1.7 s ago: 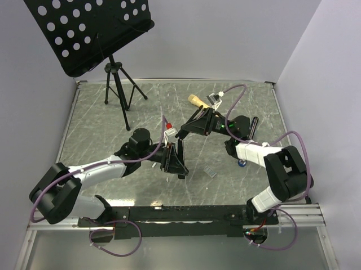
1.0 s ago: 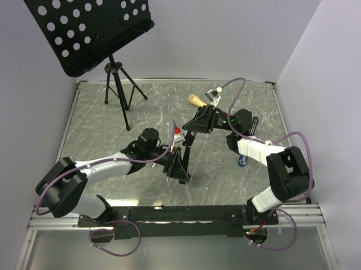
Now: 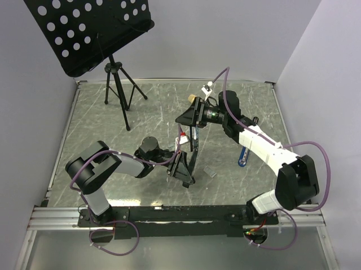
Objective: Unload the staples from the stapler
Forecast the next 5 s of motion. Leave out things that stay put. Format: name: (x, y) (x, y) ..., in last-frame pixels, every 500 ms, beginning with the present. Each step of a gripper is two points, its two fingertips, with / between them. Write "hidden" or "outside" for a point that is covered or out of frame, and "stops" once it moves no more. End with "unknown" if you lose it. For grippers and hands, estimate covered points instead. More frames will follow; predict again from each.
black stapler: (193, 146) (191, 146) (190, 146) (189, 146) (189, 146) (189, 146) (189, 145) (194, 141) (206, 136) (209, 127) (199, 116)
robot's left gripper: (194, 182)/(193, 183) (193, 180)/(192, 180) (193, 179)/(193, 179) (193, 178)/(192, 178) (193, 178)/(192, 178) (193, 178)/(192, 178) (193, 177)/(192, 178) (193, 175)/(191, 175) (190, 161)/(190, 172) (169, 147)/(178, 162) (145, 139)/(160, 152)
robot's right gripper: (175, 120)/(181, 122) (175, 117)/(183, 120) (181, 115)/(189, 119) (189, 132)/(195, 134) (189, 135)/(194, 136) (189, 138)/(192, 139) (189, 139)/(190, 139) (193, 135)/(194, 135) (208, 128)/(211, 128) (214, 122)/(218, 122) (195, 110)/(198, 109)

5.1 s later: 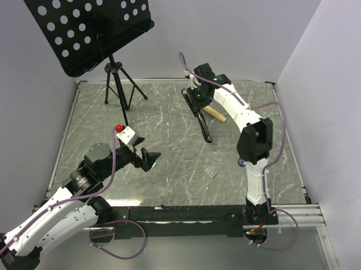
black stapler: (197, 115) (193, 122) (189, 128) stops
robot's left gripper: (145, 139)/(160, 152) (140, 137)/(157, 150) (141, 138)/(158, 151) (141, 137)/(157, 150) (131, 135)/(150, 140) (119, 140)/(137, 134) (122, 144)/(137, 138) (106, 135)/(124, 128) (93, 137)/(111, 126) stops
robot's right gripper: (195, 110)/(198, 109) (185, 119)/(188, 116) (184, 125)/(186, 123) (178, 128)/(186, 121) (176, 118)/(189, 110) (183, 147)/(196, 143) (173, 148)/(185, 144) (159, 160)/(169, 154) (152, 164)/(160, 157) (151, 169)/(158, 162) (152, 169)/(156, 164)

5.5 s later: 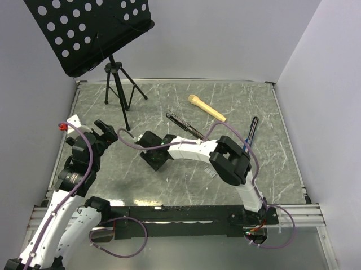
robot's right gripper: (154, 169)/(158, 165) (160, 166)/(166, 159) (151, 167)/(159, 159) (149, 167)/(156, 161) (152, 165)/(155, 162) (158, 167)/(161, 164) (191, 162)/(194, 159) (200, 162)/(203, 159) (205, 169)/(208, 165) (206, 171)/(209, 166) (206, 172)/(211, 165)

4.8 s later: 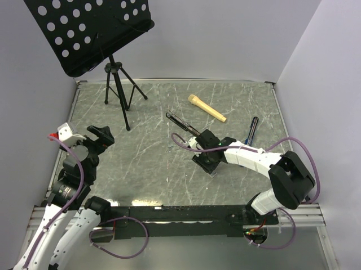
row of silver staple strips: (210, 172) (210, 172) (210, 172) (206, 171) (196, 170) (184, 170) (177, 171) stops
robot's right gripper: (206, 171)/(210, 166) (205, 173)/(212, 165) (204, 172)/(209, 164) (203, 171)/(208, 166) (201, 171)/(205, 166) (178, 169)/(181, 164) (169, 171)/(173, 163) (167, 154)/(174, 147) (166, 153)/(174, 146) (166, 159)/(175, 154) (163, 172)/(166, 169)

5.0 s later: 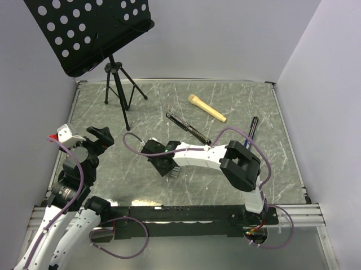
robot's right gripper: (163, 173)/(166, 170) (175, 179)/(178, 176) (167, 165)/(172, 161) (163, 151)/(173, 144) (164, 151)/(174, 145) (166, 149)/(174, 145) (167, 148)/(172, 145) (170, 150)/(174, 147) (177, 160)/(181, 157) (175, 169)/(178, 166) (175, 170)/(178, 167)

